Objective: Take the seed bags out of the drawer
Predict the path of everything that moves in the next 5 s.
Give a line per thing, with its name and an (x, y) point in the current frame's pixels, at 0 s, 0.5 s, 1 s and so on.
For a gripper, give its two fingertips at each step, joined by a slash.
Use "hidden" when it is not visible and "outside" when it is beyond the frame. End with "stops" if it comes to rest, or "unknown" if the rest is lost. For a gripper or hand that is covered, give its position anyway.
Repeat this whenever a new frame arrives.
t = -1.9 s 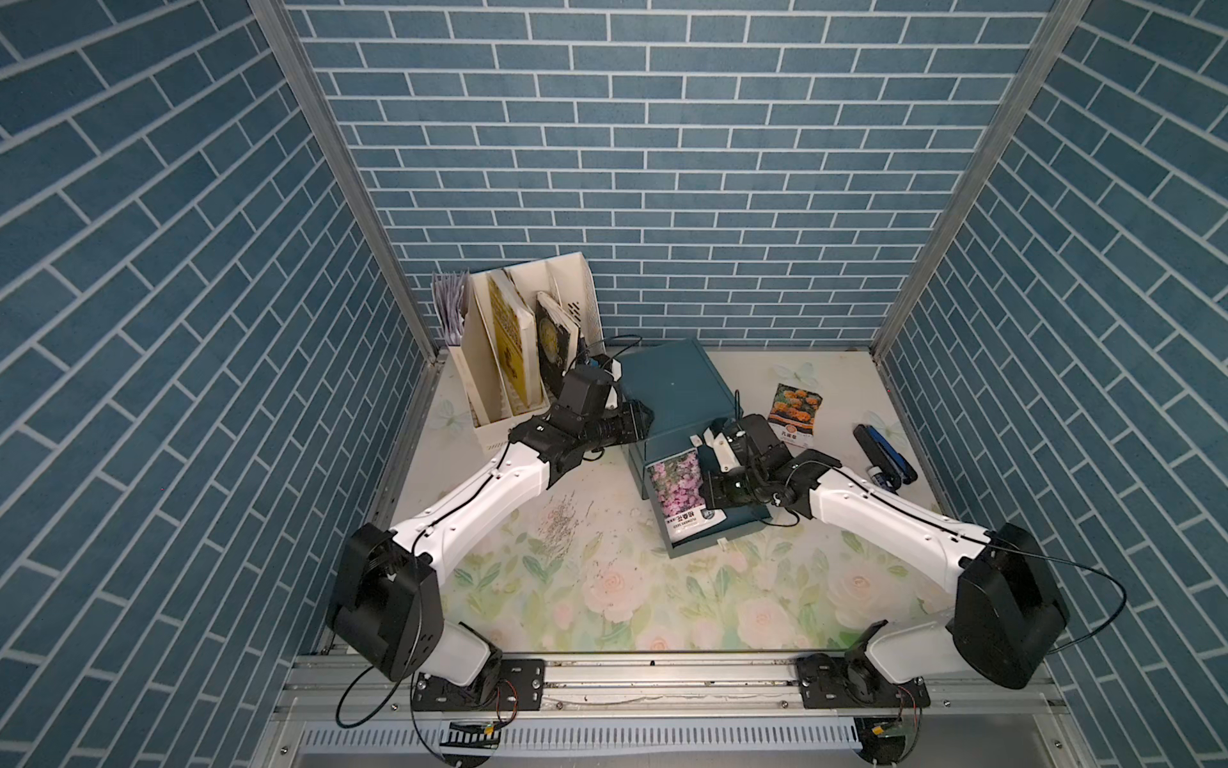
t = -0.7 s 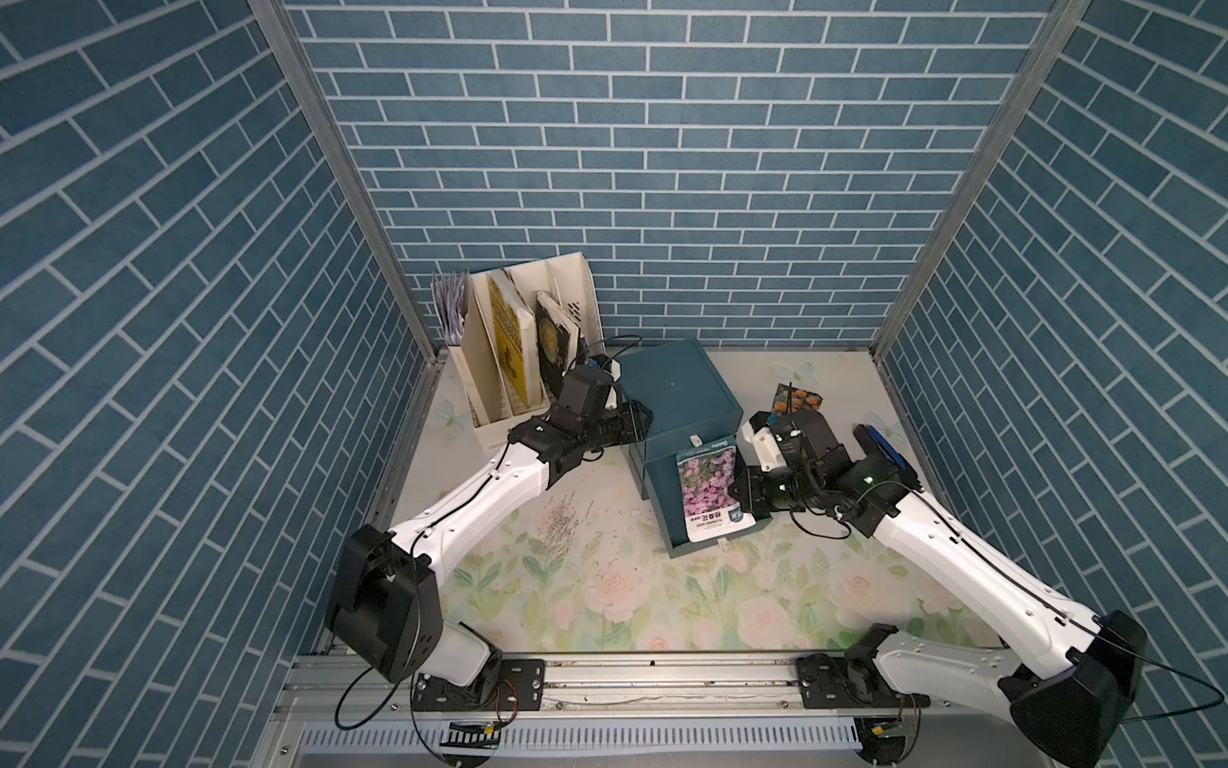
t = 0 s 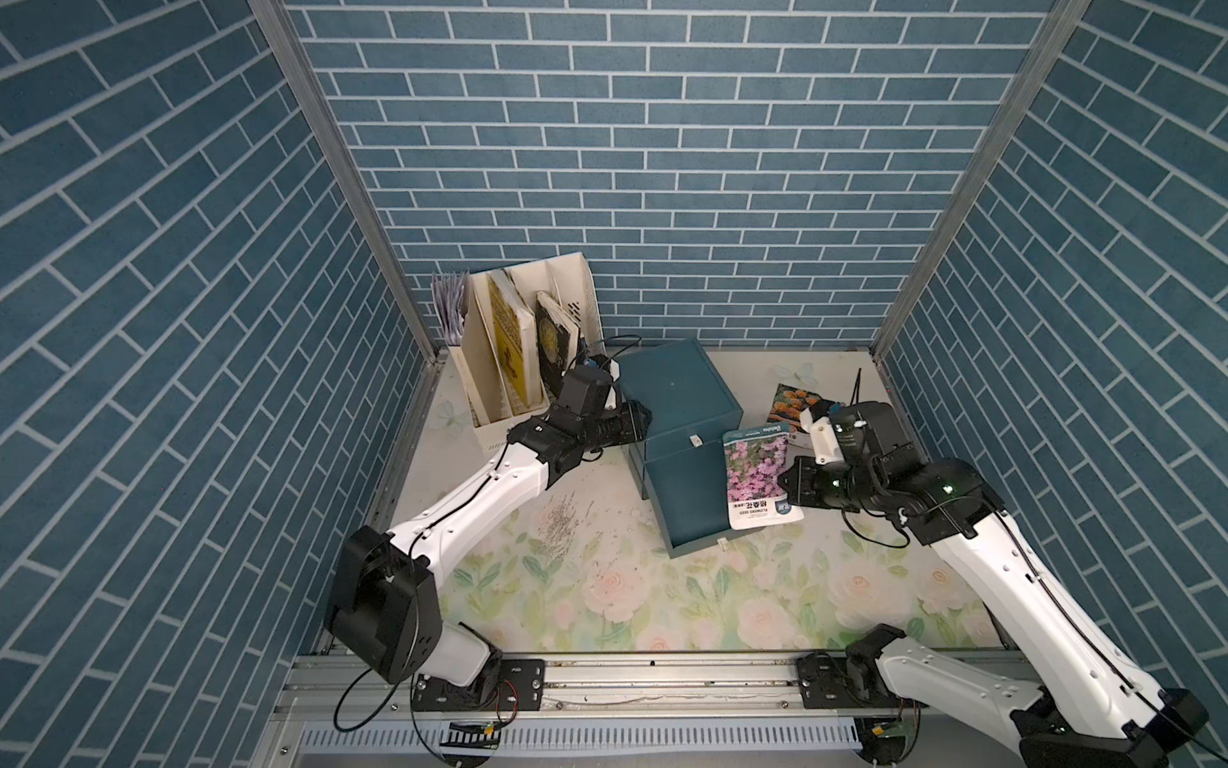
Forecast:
pink flower seed bag: (760, 478) (800, 455) (802, 417) (775, 399) (756, 388) (746, 401) stops
right gripper: (777, 480)/(777, 486) (816, 457)/(816, 463) (816, 417)/(816, 422) (785, 399)/(785, 405) (764, 388)/(764, 394) (754, 399)/(754, 405) (752, 396)/(748, 411) (760, 394)/(754, 411) (752, 401)/(746, 420) (746, 442)/(743, 459) (736, 491)/(734, 508)

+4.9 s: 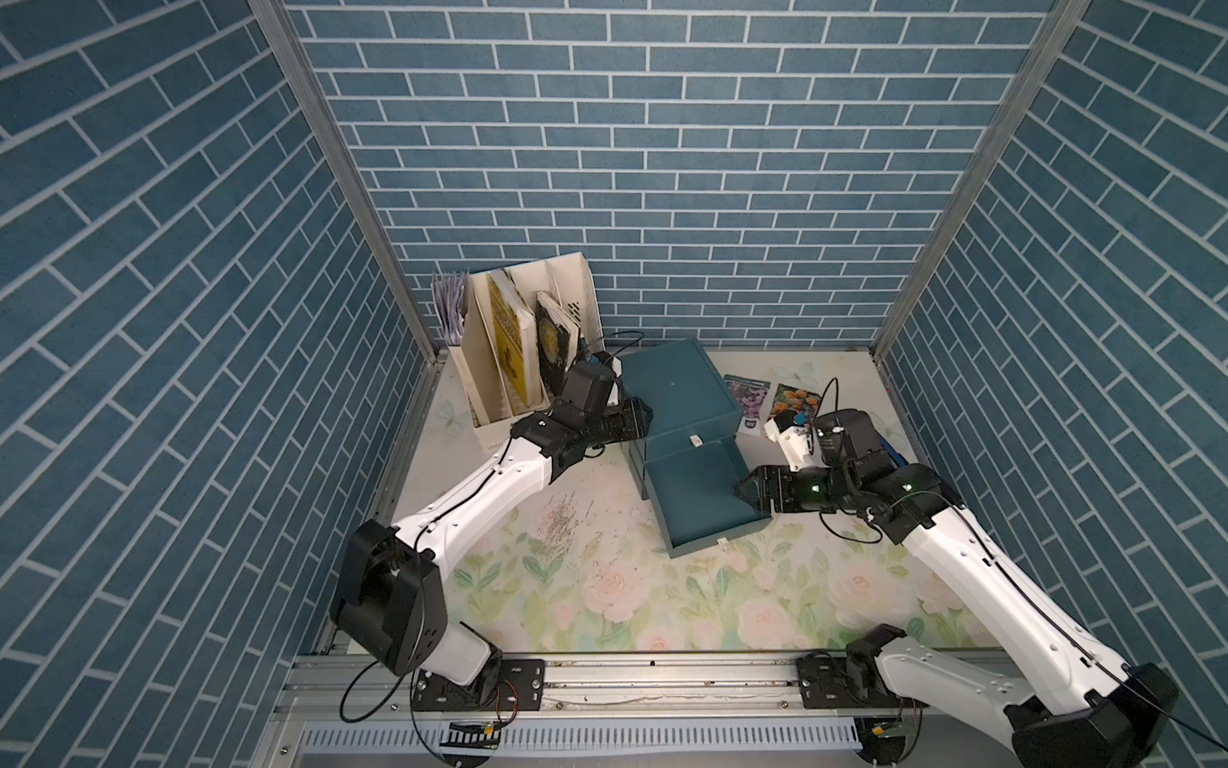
teal drawer: (702, 493) (702, 493) (702, 493) (702, 493) (702, 490) (697, 478) (689, 459) (683, 443) (678, 432) stops
right gripper: (739, 480)/(737, 497) (725, 534)/(725, 549) (712, 557)/(716, 574) (706, 547)/(712, 563) (701, 538)/(708, 553) (698, 523)/(705, 538) (697, 499)/(703, 514) (689, 478)/(694, 494) (684, 467)/(690, 482) (682, 462)/(687, 477) (686, 473)/(691, 489)

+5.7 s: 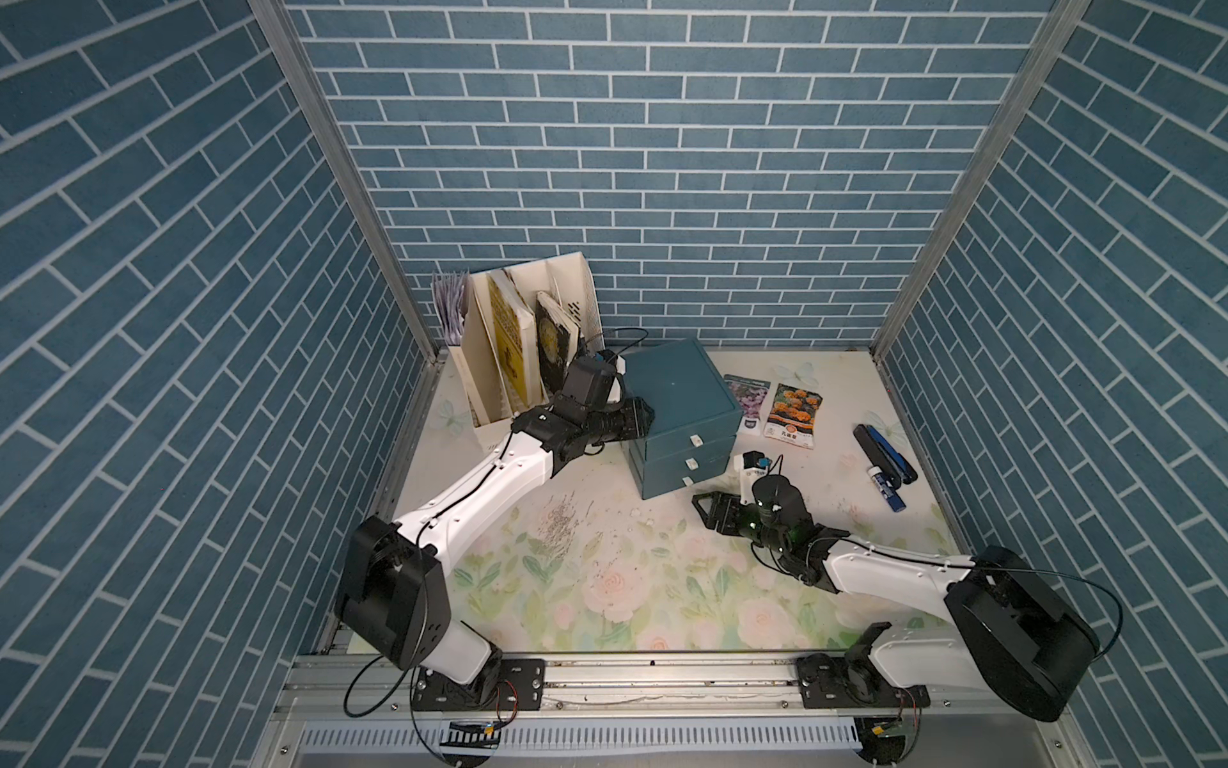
teal drawer: (675, 445) (675, 445) (675, 445) (676, 446) (677, 449) (679, 451) (679, 451) (679, 451) (678, 450) (681, 458) (687, 471)
right gripper: (695, 495)/(698, 513) (687, 484)/(691, 499) (685, 482)/(688, 492) (684, 481)/(686, 486) (687, 484)/(689, 490) (691, 488)/(693, 493) (690, 487)/(692, 493) (689, 486)/(691, 492) (689, 483)/(691, 489) (694, 493)/(696, 497) (701, 509)/(703, 513)

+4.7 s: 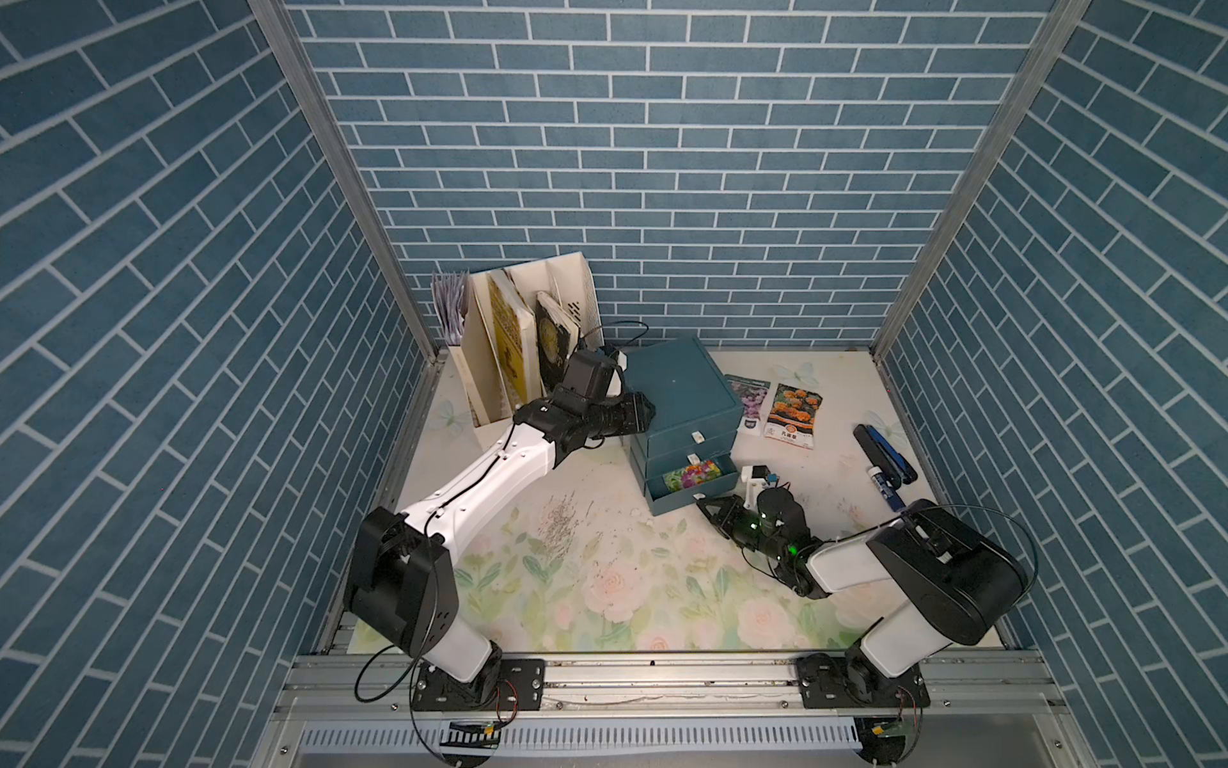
green seed bag: (685, 461) (691, 475) (697, 489) (701, 500) stops
teal drawer: (683, 463) (690, 477) (697, 491) (701, 502) stops
right gripper: (697, 499)/(698, 503) (703, 516)/(705, 520) (710, 532)/(712, 536) (718, 547)/(719, 552) (719, 546)/(721, 556) (710, 524)/(711, 537) (698, 497)/(697, 513) stops

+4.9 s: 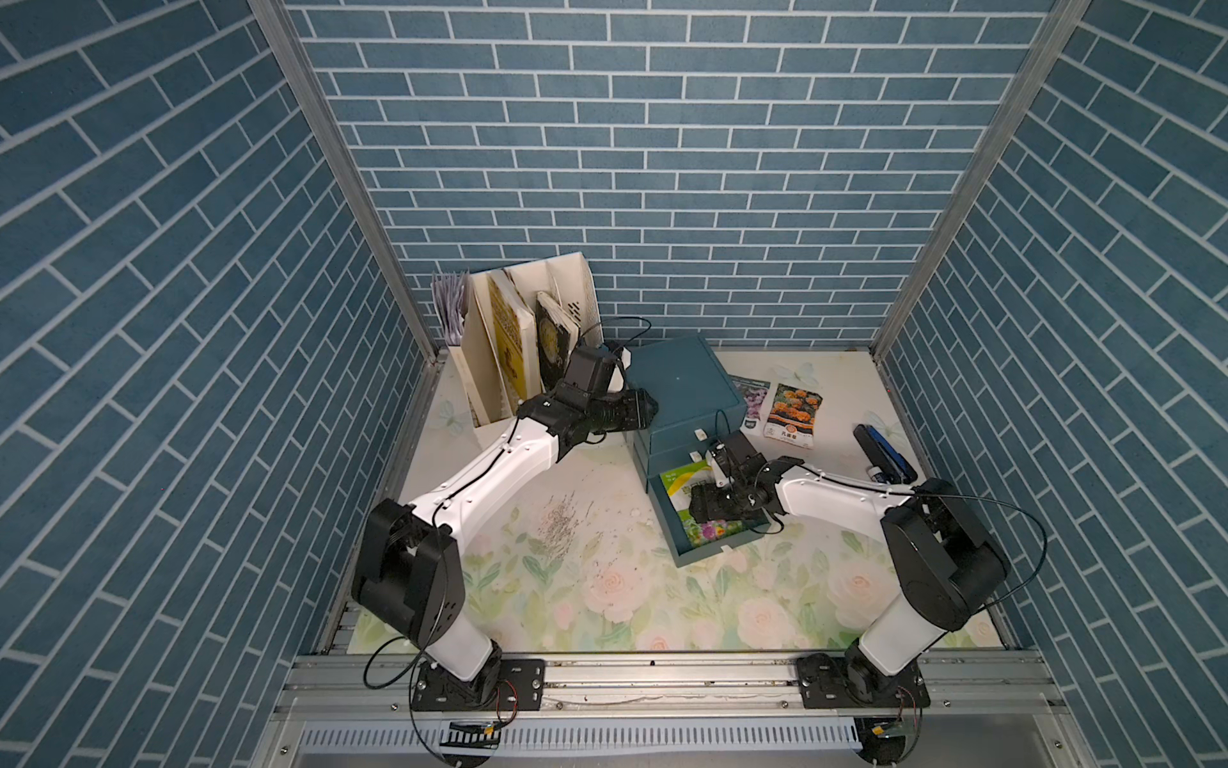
right gripper: (691, 497)/(693, 516) (693, 492)/(693, 509) (693, 495)/(695, 515) (696, 499)/(698, 513) (697, 500)/(699, 511) (698, 501)/(700, 510) (699, 499)/(701, 507) (702, 495)/(702, 501) (705, 491)/(705, 497) (713, 492)/(713, 497) (734, 499)/(734, 505)

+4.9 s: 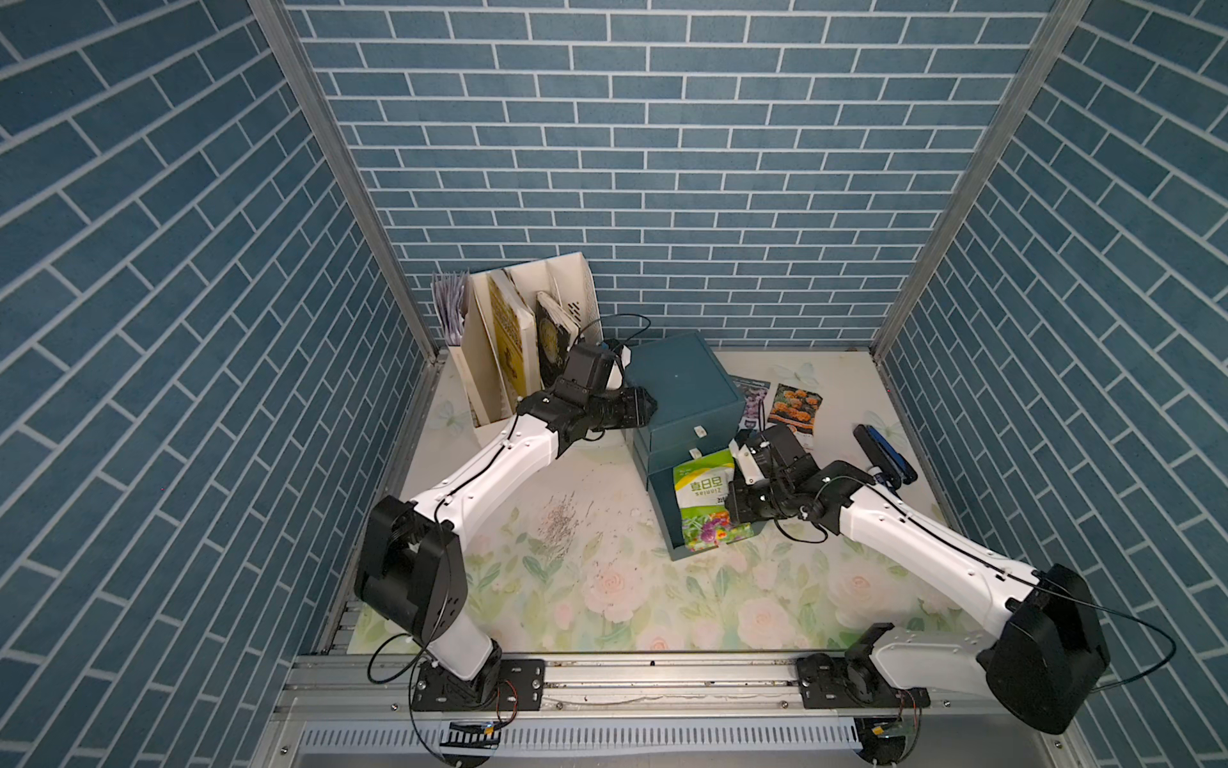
green seed bag: (712, 499) (757, 494) (790, 485) (805, 481) (803, 489) stops
right gripper: (725, 499)/(725, 505) (770, 498)/(770, 503) (801, 486)/(801, 492) (810, 480)/(810, 487) (794, 481)/(793, 493) (778, 482)/(777, 500) (754, 514)/(753, 533) (725, 554)/(730, 574) (708, 551)/(716, 568) (702, 541)/(710, 558) (700, 538)/(708, 555)

